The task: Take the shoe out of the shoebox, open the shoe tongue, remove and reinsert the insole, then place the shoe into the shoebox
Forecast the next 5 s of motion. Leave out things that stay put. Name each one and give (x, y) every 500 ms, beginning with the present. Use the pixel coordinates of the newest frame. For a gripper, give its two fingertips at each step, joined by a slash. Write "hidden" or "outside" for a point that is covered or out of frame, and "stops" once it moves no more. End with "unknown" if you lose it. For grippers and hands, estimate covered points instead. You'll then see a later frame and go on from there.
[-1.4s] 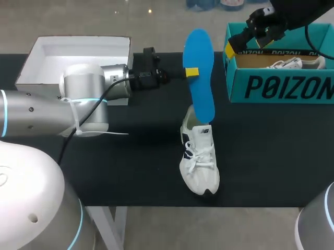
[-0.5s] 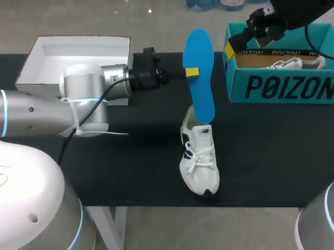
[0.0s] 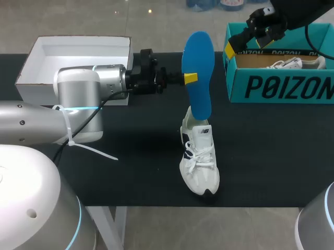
blue and black insole: (198, 73) (197, 73) (196, 73) (195, 75) (192, 83) (190, 87) (191, 86) (194, 84) (192, 94) (192, 92) (192, 85)
robot's left gripper: (197, 77)/(197, 77) (194, 76)/(194, 77) (194, 77)/(194, 78) (194, 75)/(194, 76) (189, 87)/(189, 88) (186, 90)/(186, 92) (186, 90)/(186, 92) (192, 84)/(192, 86) (189, 93)/(189, 94) (189, 92)/(189, 94) (192, 82)/(191, 83)

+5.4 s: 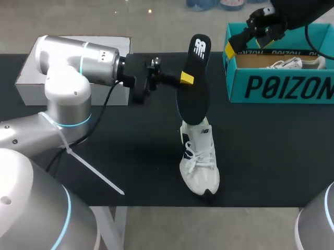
robot's right gripper: (228, 55)/(256, 47) (228, 55)/(256, 47) (228, 55)/(256, 47) (228, 55)/(256, 47) (228, 55)/(256, 46) (239, 61)/(256, 59) (235, 77)/(242, 81) (229, 77)/(233, 81) (213, 78)/(216, 81) (202, 84)/(204, 87) (199, 87)/(201, 90)

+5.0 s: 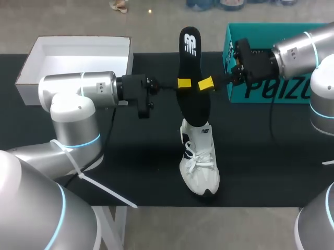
robot's left gripper: (190, 84)/(190, 84) (190, 84)/(190, 84) (190, 84)/(190, 84) (187, 81)/(185, 87) (164, 79)/(160, 96) (153, 81)/(148, 99) (153, 81)/(148, 99) (153, 81)/(148, 99) (153, 81)/(148, 99) (135, 77)/(131, 104) (138, 87)/(127, 116)

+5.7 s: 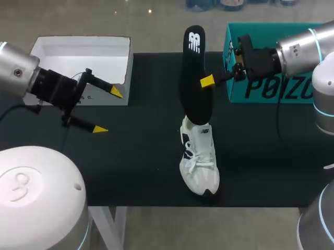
blue and black insole: (195, 78) (197, 77) (199, 75) (201, 72) (198, 80) (196, 90) (197, 99) (197, 110) (197, 117) (197, 120) (198, 121)
robot's right gripper: (201, 85)/(201, 85) (201, 85)/(201, 85) (203, 84)/(204, 84) (207, 80)/(207, 81) (203, 90)/(204, 90) (201, 97)/(201, 97) (202, 104)/(203, 104) (202, 118)/(202, 118) (203, 126)/(203, 126) (201, 117)/(204, 117) (200, 110)/(205, 109)

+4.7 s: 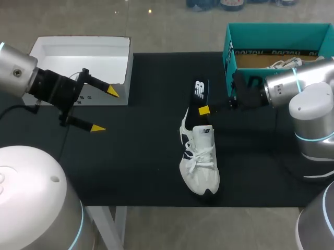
blue and black insole: (198, 120) (198, 121) (198, 125) (197, 133) (198, 138) (199, 139) (200, 140) (201, 143) (203, 146) (204, 148) (205, 148)
robot's right gripper: (200, 113)/(205, 112) (201, 110)/(205, 109) (204, 114)/(204, 114) (203, 128)/(203, 128) (202, 127)/(203, 127) (198, 116)/(204, 116) (200, 117)/(201, 117) (200, 125)/(201, 125) (202, 130)/(202, 130) (199, 120)/(205, 119) (197, 119)/(201, 118)

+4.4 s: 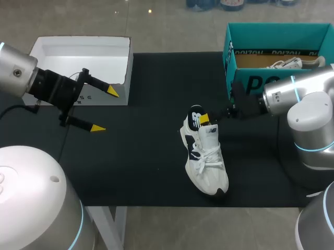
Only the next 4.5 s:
robot's right gripper: (200, 121)/(205, 121) (196, 119)/(202, 118) (200, 119)/(200, 119) (200, 127)/(200, 127) (198, 125)/(201, 125) (197, 116)/(206, 114) (198, 110)/(211, 109) (200, 111)/(219, 109) (198, 112)/(218, 110) (197, 116)/(210, 115)

